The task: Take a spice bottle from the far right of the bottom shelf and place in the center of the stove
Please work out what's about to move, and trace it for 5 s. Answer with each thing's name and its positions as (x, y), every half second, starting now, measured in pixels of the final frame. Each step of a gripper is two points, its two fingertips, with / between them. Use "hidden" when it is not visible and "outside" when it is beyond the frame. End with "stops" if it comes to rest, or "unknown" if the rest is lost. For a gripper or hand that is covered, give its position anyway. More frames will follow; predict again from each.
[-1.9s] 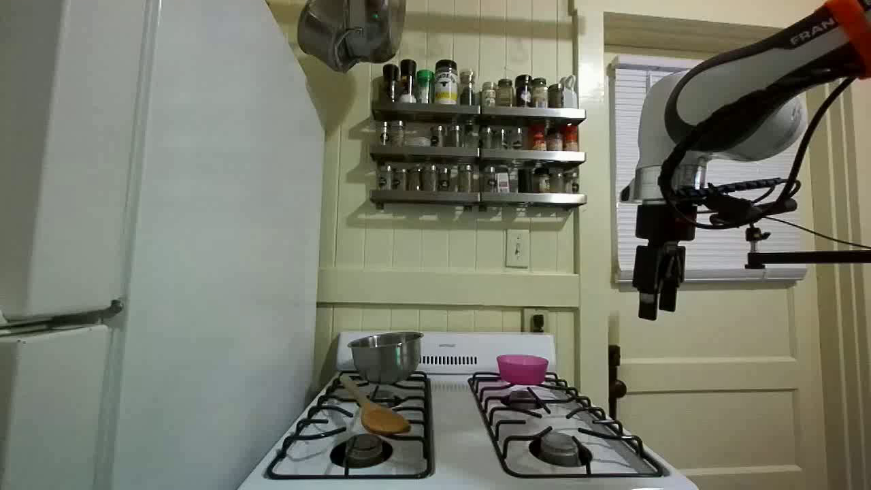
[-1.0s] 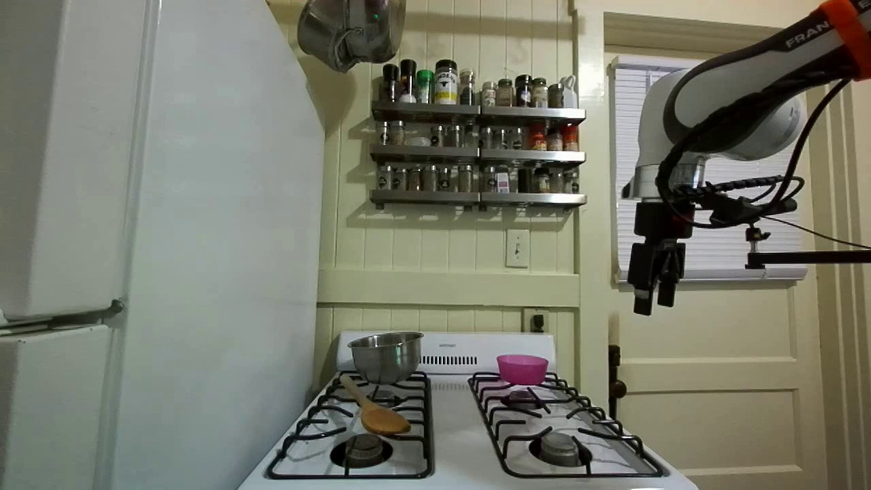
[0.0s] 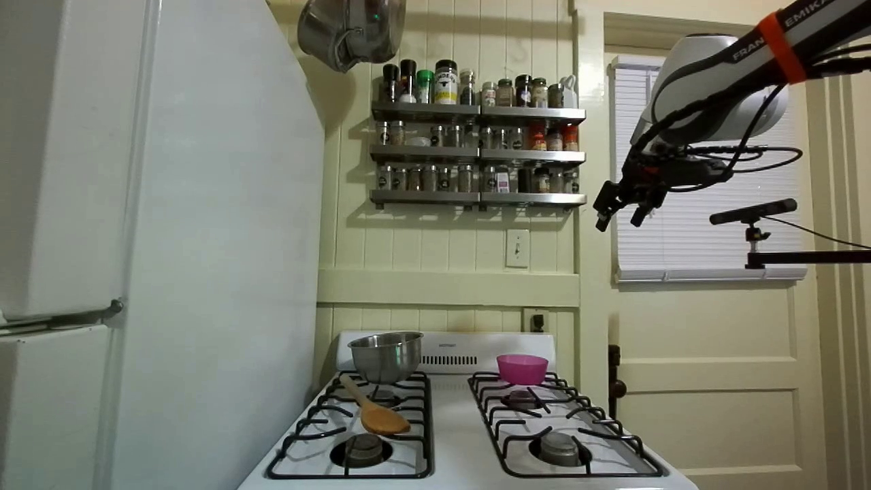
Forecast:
gripper: (632, 226)/(601, 231) (626, 210)/(595, 215) (620, 181)/(588, 185) (613, 173)/(583, 176) (613, 172)/(582, 175) (610, 172)/(580, 173) (597, 179)/(577, 179) (586, 183)/(567, 182) (580, 183)/(565, 183) stops

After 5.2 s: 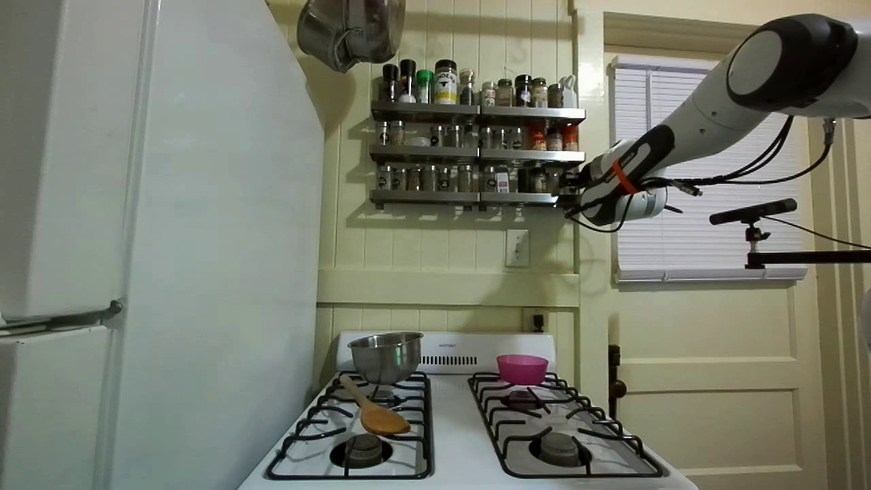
clear spice bottle with silver lid: (572, 184) (572, 184) (570, 184) (568, 183) (566, 187) (557, 163) (540, 134) (521, 132) (483, 190) (484, 234) (487, 263)
gripper: (577, 187)/(560, 186) (573, 187)/(560, 187) (574, 184)/(561, 183) (587, 180)/(572, 180) (596, 177)/(581, 177) (579, 152)/(564, 152) (529, 126)/(516, 120) (526, 131)/(513, 124) (484, 191)/(472, 182) (488, 238)/(477, 231) (490, 255)/(479, 248)

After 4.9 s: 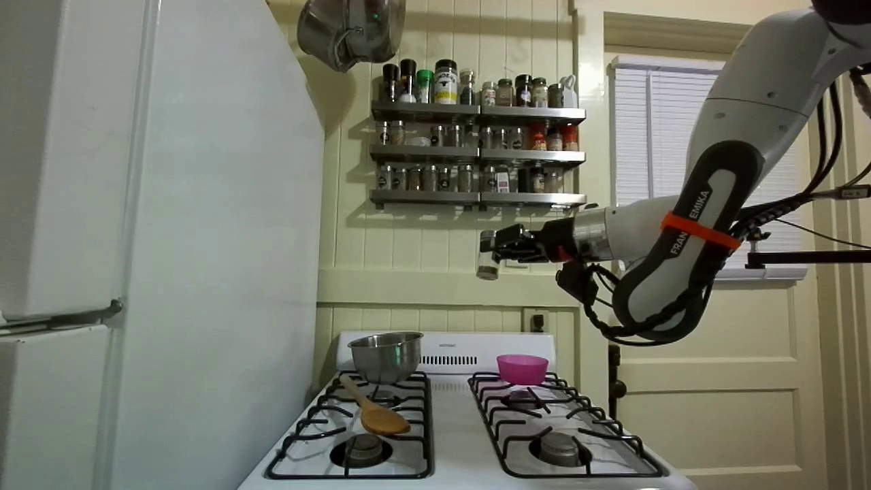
clear spice bottle with silver lid: (489, 255) (482, 286) (481, 310) (480, 333) (479, 344) (479, 344) (479, 344) (474, 354) (462, 380) (454, 388) (453, 389)
gripper: (491, 256)/(480, 248) (485, 286)/(474, 279) (480, 338)/(468, 332) (481, 345)/(469, 338) (481, 345)/(469, 338) (481, 345)/(469, 338) (481, 345)/(469, 338) (476, 353)/(464, 349) (463, 377)/(451, 378) (455, 382)/(443, 386) (453, 382)/(441, 387)

